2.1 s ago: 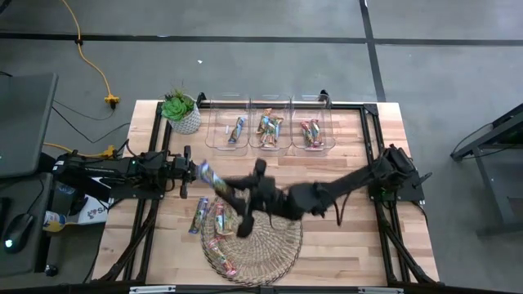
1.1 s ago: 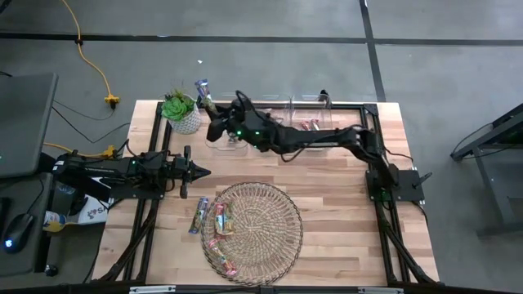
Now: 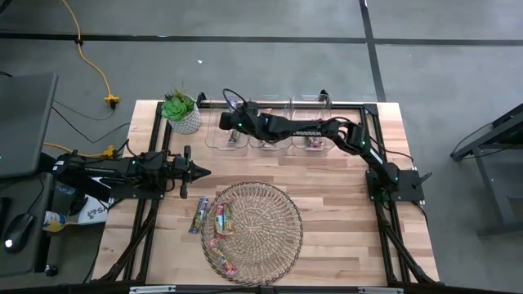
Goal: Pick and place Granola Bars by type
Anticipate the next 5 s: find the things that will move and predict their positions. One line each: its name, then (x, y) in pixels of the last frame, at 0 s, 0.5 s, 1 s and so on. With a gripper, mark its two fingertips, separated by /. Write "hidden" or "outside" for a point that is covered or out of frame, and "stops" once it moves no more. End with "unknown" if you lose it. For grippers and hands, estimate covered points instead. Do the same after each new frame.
blue granola bar: (234, 116) (235, 122) (233, 129) (231, 137) (227, 142) stops
robot's right gripper: (231, 117)/(236, 117) (234, 123)/(239, 123) (232, 126)/(237, 126) (227, 127)/(235, 126) (210, 118)/(218, 115) (204, 116)/(211, 110) (202, 153)/(206, 143) (222, 214)/(225, 200) (222, 252)/(224, 235) (204, 279)/(204, 261) (208, 275)/(209, 258)

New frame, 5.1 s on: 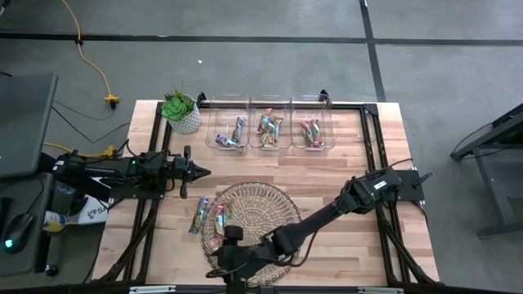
red granola bar: (222, 256) (222, 256) (222, 256) (222, 256) (221, 256) (220, 257) (218, 257) (208, 259) (202, 235) (211, 190) (226, 145)
robot's right gripper: (212, 274)/(212, 258) (216, 260)/(220, 246) (218, 259)/(223, 247) (220, 261)/(225, 250) (221, 264)/(226, 252) (222, 263)/(227, 254) (223, 262)/(225, 257) (211, 265)/(213, 261) (203, 247)/(204, 242) (214, 197)/(217, 192) (229, 152)/(233, 149)

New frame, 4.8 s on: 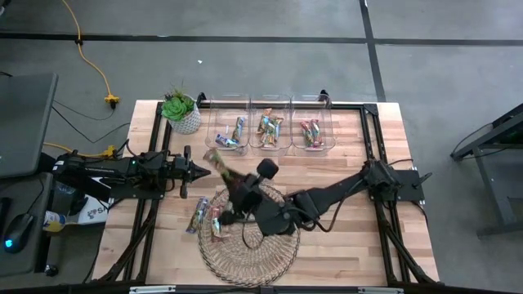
red granola bar: (219, 166) (234, 122) (266, 108) (293, 105) (309, 122) (312, 127) stops
robot's right gripper: (223, 173)/(226, 169) (235, 133)/(239, 131) (268, 120)/(271, 118) (296, 108)/(299, 106) (316, 118)/(319, 117) (312, 130)/(315, 129) (308, 129)/(313, 127) (304, 130)/(311, 127) (306, 117)/(312, 114) (318, 123)/(319, 122) (324, 143)/(324, 143)

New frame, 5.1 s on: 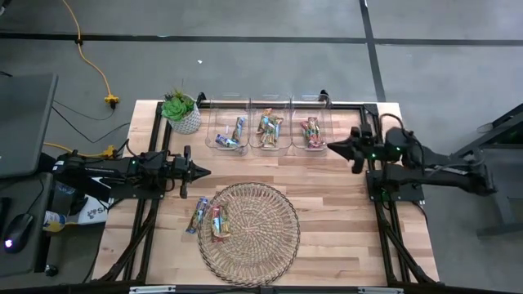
robot's left gripper: (211, 173)/(211, 173) (211, 173)/(211, 173) (211, 173)/(211, 173) (211, 173)/(211, 173) (211, 173)/(211, 173) (211, 173)/(211, 173) (211, 173)/(211, 173) (211, 173)/(211, 173) (211, 173)/(211, 173) (211, 173)/(211, 173) (205, 163)/(205, 163)
robot's right gripper: (326, 145)/(326, 145) (339, 155)/(339, 155) (338, 159)/(338, 159) (327, 168)/(327, 168) (325, 173)/(325, 173) (323, 177)/(323, 177) stops

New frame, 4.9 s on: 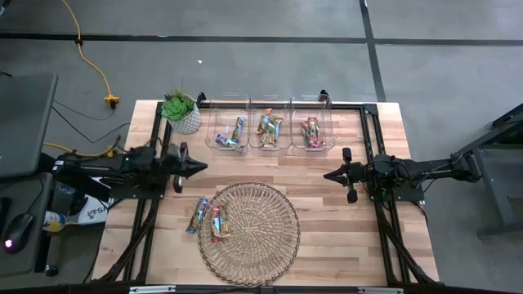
robot's left gripper: (208, 166)/(208, 166) (177, 146)/(177, 146) (164, 131)/(164, 131) (164, 136)/(164, 136) (166, 155)/(166, 155) (171, 164)/(171, 164) (183, 189)/(183, 189) (175, 204)/(175, 204) (177, 208)/(180, 209) (179, 208)/(191, 211) (192, 211)/(202, 216)

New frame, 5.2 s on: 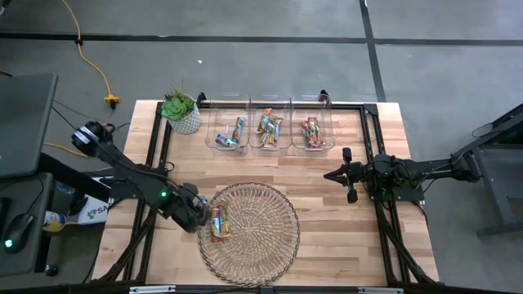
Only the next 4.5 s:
blue granola bar: (197, 215) (197, 215) (197, 215) (197, 215) (198, 215) (199, 215) (200, 214) (206, 210) (213, 200) (216, 180)
robot's left gripper: (189, 210)/(200, 215) (192, 211)/(201, 216) (192, 212)/(201, 216) (194, 212)/(202, 216) (197, 214)/(203, 216) (199, 214)/(201, 215) (198, 214)/(200, 215) (209, 211)/(210, 212) (218, 204)/(218, 206) (219, 185)/(218, 189)

